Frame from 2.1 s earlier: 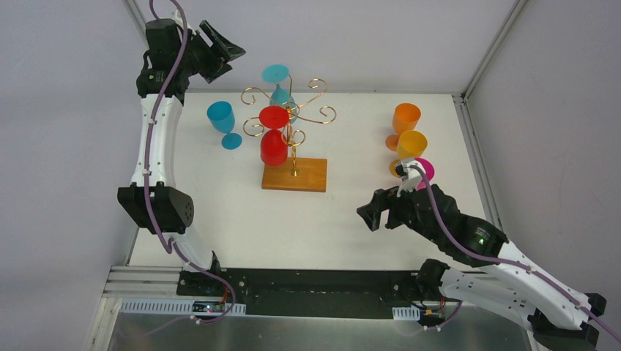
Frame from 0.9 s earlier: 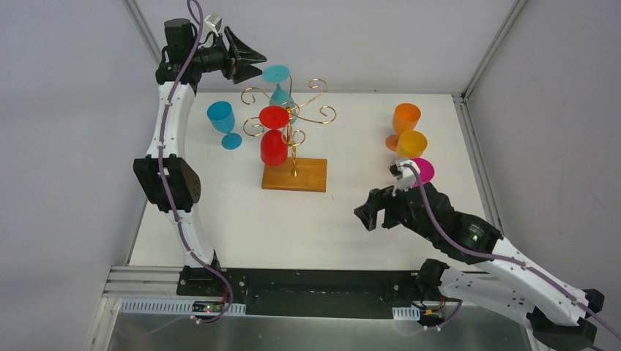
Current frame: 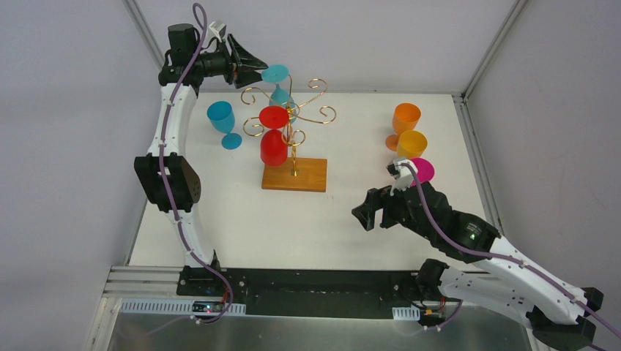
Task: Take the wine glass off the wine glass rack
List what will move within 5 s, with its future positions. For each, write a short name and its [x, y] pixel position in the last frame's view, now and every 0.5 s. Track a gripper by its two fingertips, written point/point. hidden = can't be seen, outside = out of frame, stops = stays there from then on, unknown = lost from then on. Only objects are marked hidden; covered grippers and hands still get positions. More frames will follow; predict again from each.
teal wine glass: [281, 96] [281, 96] [281, 96] [280, 93] [278, 88] [276, 83] [280, 81] [283, 79] [285, 79] [289, 80] [291, 84]
robot's left gripper: [264, 74]/[267, 63] [270, 76]/[271, 69] [270, 74]/[271, 71] [271, 72]/[271, 71] [270, 69]/[270, 69] [270, 63]/[270, 62] [278, 60]/[278, 59] [280, 60]/[281, 60] [281, 62]/[281, 61] [286, 61]/[286, 61] [291, 65]/[291, 65]

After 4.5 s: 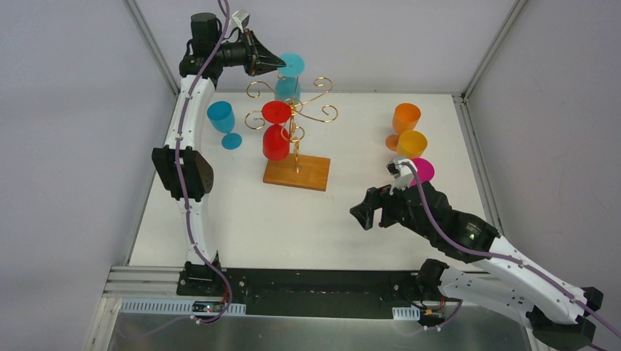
teal wine glass: [289, 80] [291, 84] [292, 86] [283, 84] [268, 83] [257, 78] [245, 70] [274, 87] [292, 116] [330, 164] [347, 177]
robot's left gripper: [286, 62]/[286, 61] [291, 65]/[291, 65] [289, 69]/[289, 69] [279, 68]/[279, 68] [264, 64]/[264, 63] [256, 61]/[256, 61] [246, 60]/[247, 60] [273, 87]/[274, 87] [284, 128]/[285, 129] [314, 191]/[314, 191] [339, 213]/[339, 214]
robot's right gripper: [352, 209]/[374, 200] [352, 210]/[374, 201] [350, 210]/[372, 201] [348, 211]/[370, 202] [345, 211]/[367, 202] [345, 209]/[368, 200] [351, 198]/[377, 191] [357, 198]/[381, 190] [358, 193]/[380, 186] [361, 189]/[378, 187] [373, 192]/[380, 197]

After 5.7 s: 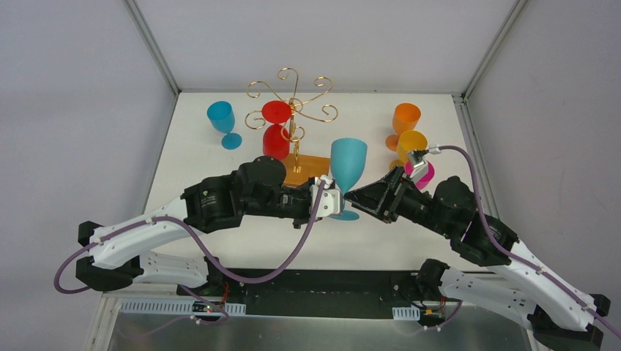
teal wine glass: [347, 174] [347, 173] [351, 173] [357, 174] [356, 180] [349, 190] [342, 198] [331, 199] [322, 199] [317, 198] [313, 201]
robot's left gripper: [340, 210]/[340, 211] [339, 210]/[339, 211] [338, 210]/[338, 210] [332, 204]/[335, 229] [323, 196]/[336, 229] [301, 188]/[323, 205] [290, 181]/[308, 181] [296, 189]/[307, 183] [294, 194]/[304, 188] [297, 195]/[300, 193] [297, 197]/[298, 197]
robot's right gripper: [344, 194]/[352, 201] [337, 192]/[341, 196] [336, 194]/[336, 194] [343, 196]/[343, 196] [356, 205]/[356, 205] [358, 210]/[358, 210] [356, 212]/[356, 211] [347, 213]/[348, 213] [338, 209]/[338, 209] [333, 207]/[333, 207] [331, 209]/[332, 206]

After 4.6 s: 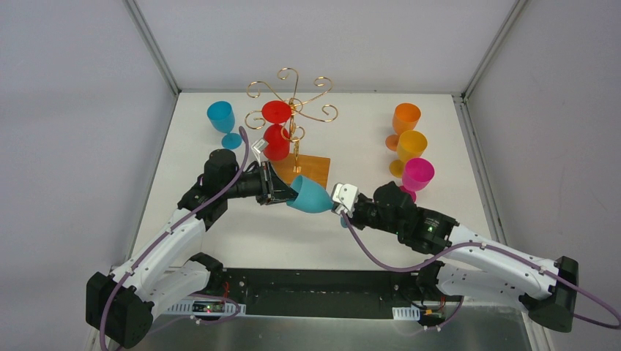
teal wine glass: [316, 198] [312, 203] [293, 207] [257, 197] [232, 181] [220, 159] [216, 146] stops
robot's left gripper: [298, 195]/[299, 194] [295, 199]/[296, 199] [275, 202]/[275, 202] [236, 193]/[236, 193] [214, 178]/[214, 178] [200, 156]/[201, 155] [199, 143]/[199, 143] [201, 143]/[202, 143] [198, 145]/[206, 141] [191, 144]/[208, 137] [197, 146]/[214, 138]
robot's right gripper: [333, 207]/[333, 207] [331, 212]/[334, 202] [339, 200]/[351, 184] [344, 192]/[361, 181] [341, 190]/[358, 183] [344, 192]/[362, 187] [345, 198]/[364, 193] [344, 200]/[362, 194] [343, 200]/[362, 194] [342, 200]/[362, 194] [342, 182]/[365, 177]

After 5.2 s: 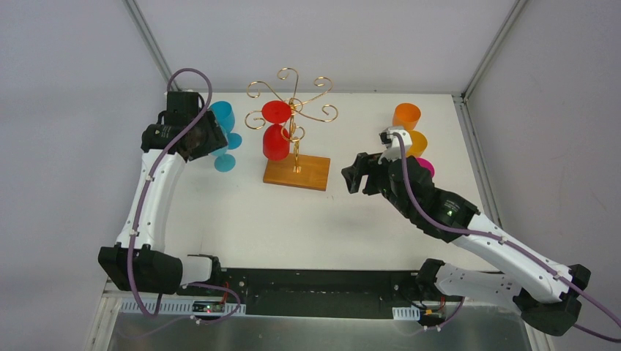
robot's left gripper: [207, 150]/[225, 143] [229, 171]/[247, 166] [241, 178]/[259, 178] [250, 165]/[267, 167] [259, 160]/[271, 153] [267, 149]/[273, 135] [276, 141]/[280, 126] [268, 128]/[271, 116] [272, 127]/[274, 119] [276, 123]/[277, 119] [276, 120]/[277, 117]

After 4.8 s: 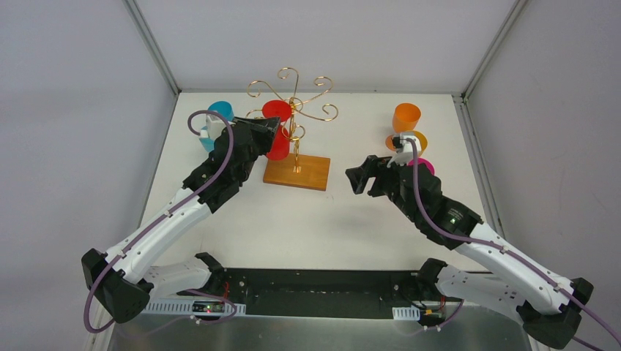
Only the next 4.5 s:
gold wire rack with wooden base: [295, 134] [294, 134] [294, 135] [294, 135] [294, 135] [294, 135] [293, 134] [299, 134] [309, 135] [310, 137]
red wine glass: [277, 132] [276, 132] [276, 133] [276, 133] [276, 133] [276, 133] [275, 135] [280, 135] [291, 128] [290, 129]
robot's left gripper: [276, 120]/[277, 118] [275, 121]/[276, 118] [266, 128]/[269, 115] [258, 138]/[262, 124] [258, 151]/[265, 138] [257, 159]/[264, 147] [255, 162]/[264, 150] [252, 158]/[262, 145] [250, 148]/[256, 134] [258, 143]/[263, 131]
robot's right gripper: [348, 169]/[370, 167] [349, 169]/[370, 166] [345, 166]/[368, 163] [338, 127]/[358, 131] [334, 111]/[346, 121] [328, 109]/[331, 112] [332, 112]/[332, 112] [336, 117]/[336, 117] [349, 113]/[349, 113] [343, 119]/[343, 119]

